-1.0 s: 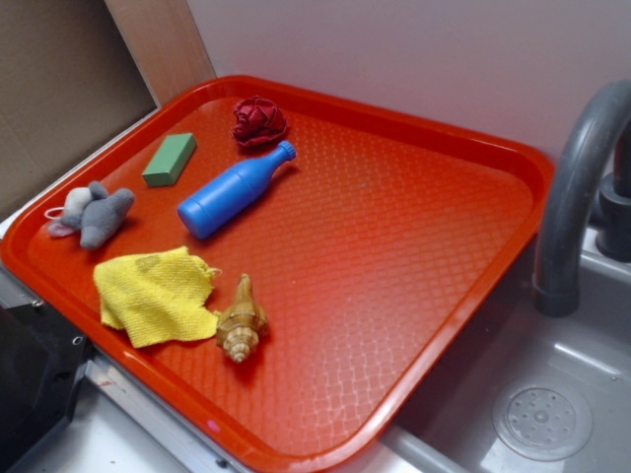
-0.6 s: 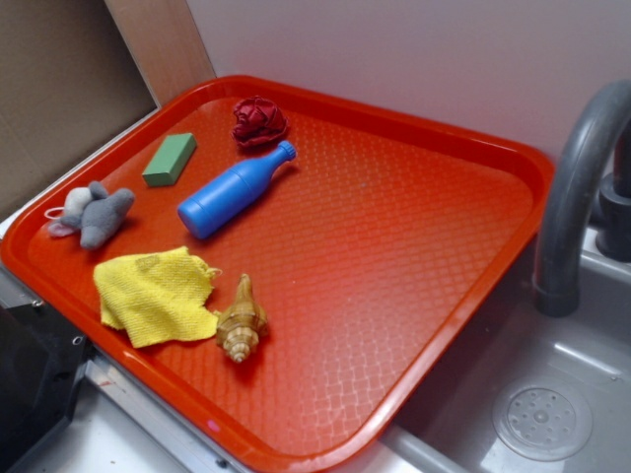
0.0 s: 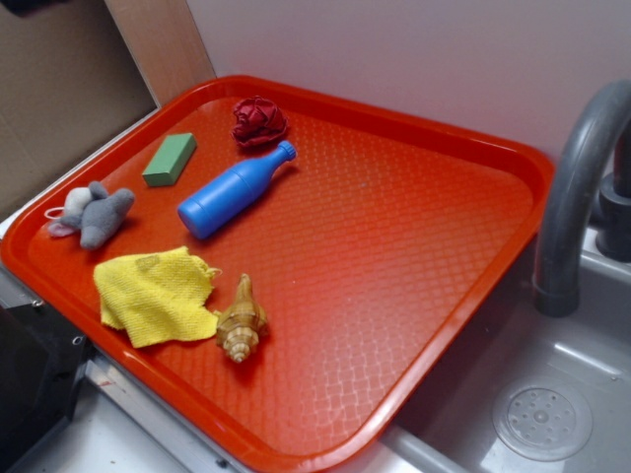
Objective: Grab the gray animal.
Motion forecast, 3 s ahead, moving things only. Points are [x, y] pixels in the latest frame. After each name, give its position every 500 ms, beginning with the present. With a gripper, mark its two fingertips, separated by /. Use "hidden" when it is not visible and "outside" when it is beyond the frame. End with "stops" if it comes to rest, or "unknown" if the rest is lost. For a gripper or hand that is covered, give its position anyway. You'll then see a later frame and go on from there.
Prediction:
gray plush mouse: [94, 215] [94, 215] [94, 215] [94, 215] [94, 216] [148, 147] [237, 30]
black robot gripper: outside [0, 110]/[65, 77] [22, 171]/[87, 138] [60, 198]/[118, 169] [73, 228]/[127, 203] [126, 160]/[174, 148] [204, 28]/[246, 33]

